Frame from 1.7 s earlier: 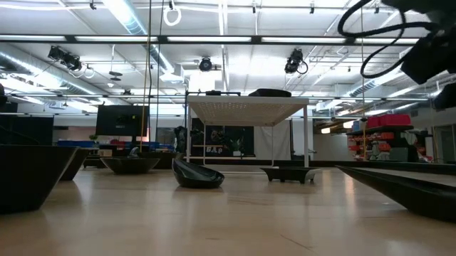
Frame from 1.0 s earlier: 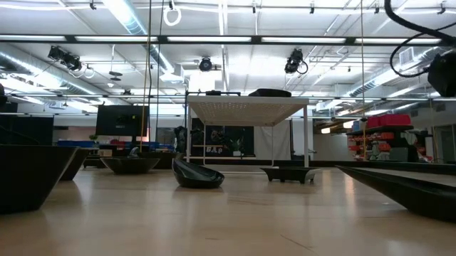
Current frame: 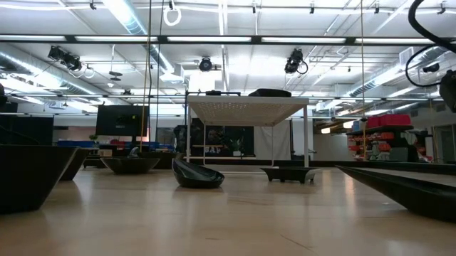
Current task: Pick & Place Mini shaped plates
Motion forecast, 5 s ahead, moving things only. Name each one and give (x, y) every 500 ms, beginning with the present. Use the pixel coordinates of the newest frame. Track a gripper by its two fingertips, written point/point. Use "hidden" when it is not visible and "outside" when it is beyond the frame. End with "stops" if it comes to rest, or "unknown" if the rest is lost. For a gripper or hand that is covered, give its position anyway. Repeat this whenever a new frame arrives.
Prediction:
mini black rounded plate: hidden hidden hidden hidden hidden hidden (308, 3) (266, 5) (230, 10) (215, 33) (215, 69)
robot's right gripper: outside outside outside outside outside (412, 18)/(412, 19) (304, 4)/(304, 4) (261, 17)/(261, 17) (235, 15)/(235, 15) (213, 51)/(213, 51) (223, 76)/(223, 76)

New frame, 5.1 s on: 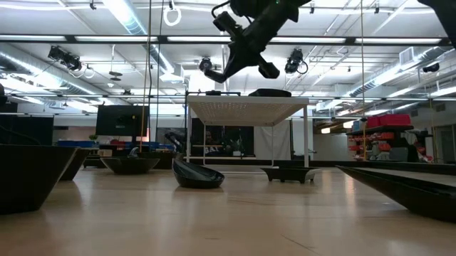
mini black rounded plate: (214, 76) (217, 86) (218, 92) (218, 94) (218, 95) (218, 95) (218, 95) hidden hidden hidden hidden
robot's right gripper: (224, 77)/(224, 77) (224, 89)/(224, 89) (229, 94)/(229, 94) (229, 94)/(229, 94) (228, 94)/(229, 95) (228, 94)/(230, 95) (229, 94)/(230, 95) (228, 94)/(231, 96) (226, 85)/(233, 91) (226, 53)/(232, 61) (251, 54)/(255, 63)

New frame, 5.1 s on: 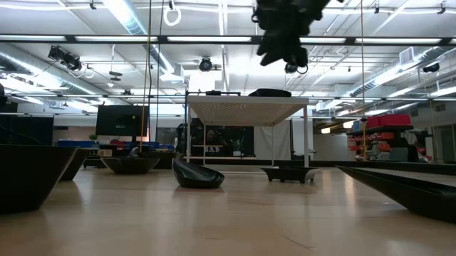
robot's right gripper: (259, 54)/(262, 63) (306, 71)/(306, 80) (328, 95)/(329, 103) (337, 120)/(342, 130) (350, 130)/(355, 141) (374, 74)/(370, 91) (442, 57)/(421, 75) outside outside outside outside

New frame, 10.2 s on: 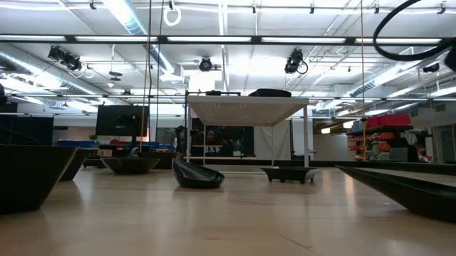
mini black footed plate: hidden hidden hidden hidden (409, 86) (285, 48) (225, 21) (222, 35) (220, 52) (219, 74) (225, 82)
robot's right gripper: outside outside outside outside (419, 65)/(419, 65) (302, 41)/(302, 41) (239, 18)/(239, 18) (237, 28)/(237, 28) (233, 53)/(233, 53) (232, 73)/(232, 73) (236, 80)/(236, 80)

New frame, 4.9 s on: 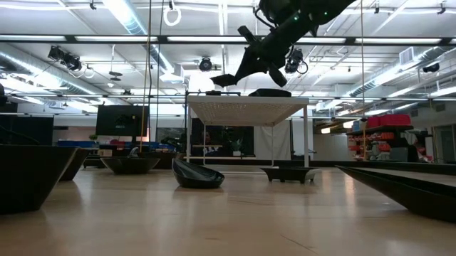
mini black footed plate: (224, 80) (228, 90) (228, 95) hidden (227, 97) (225, 92) (225, 96) hidden hidden hidden hidden
robot's right gripper: (236, 78)/(236, 78) (238, 88)/(238, 88) (239, 95)/(239, 95) (239, 96)/(239, 96) (238, 94)/(238, 94) (237, 89)/(237, 89) (234, 94)/(234, 94) (237, 98)/(237, 98) (237, 98)/(237, 98) (235, 96)/(238, 99) (234, 93)/(237, 97)

